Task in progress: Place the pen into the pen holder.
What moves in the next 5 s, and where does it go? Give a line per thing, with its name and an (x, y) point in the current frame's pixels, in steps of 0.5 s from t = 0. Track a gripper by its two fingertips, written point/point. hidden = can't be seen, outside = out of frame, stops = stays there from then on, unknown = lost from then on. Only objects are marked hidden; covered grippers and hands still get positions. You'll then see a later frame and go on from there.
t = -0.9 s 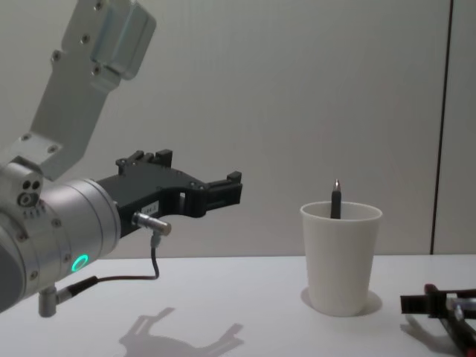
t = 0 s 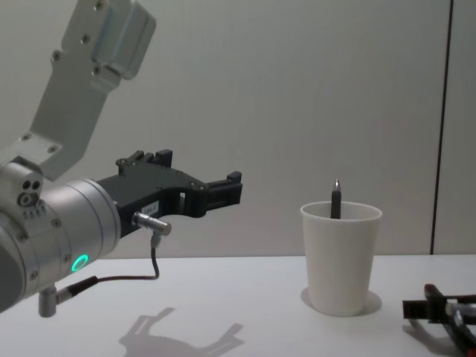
black marker pen with red ends: (451, 321) (451, 321) (451, 321) (450, 312) (444, 276) (444, 211) (438, 153) (404, 123) (366, 142) (349, 146) (334, 153)
right gripper: (408, 309)/(475, 302) (421, 310)/(465, 305) (433, 311)/(451, 307) (431, 304)/(450, 299) (428, 271)/(448, 268) (432, 207)/(452, 202) (428, 150)/(449, 145) (396, 123)/(416, 117) (358, 140)/(377, 134) (341, 145)/(359, 139) (326, 151)/(343, 145)

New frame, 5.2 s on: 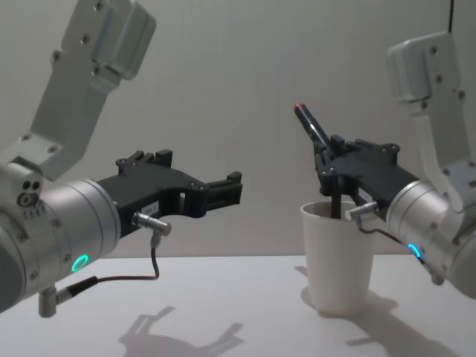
black marker pen with red ends: (329, 156) (322, 173) (326, 222) (322, 227) stops
right gripper: (321, 155)/(338, 149) (310, 160)/(329, 154) (299, 164)/(335, 152) (299, 161)/(353, 147) (320, 152)/(385, 140) (345, 151)/(412, 141) (385, 173)/(454, 163) (394, 183)/(461, 172) (403, 192)/(469, 182) (413, 202)/(475, 191) (413, 202)/(475, 191)

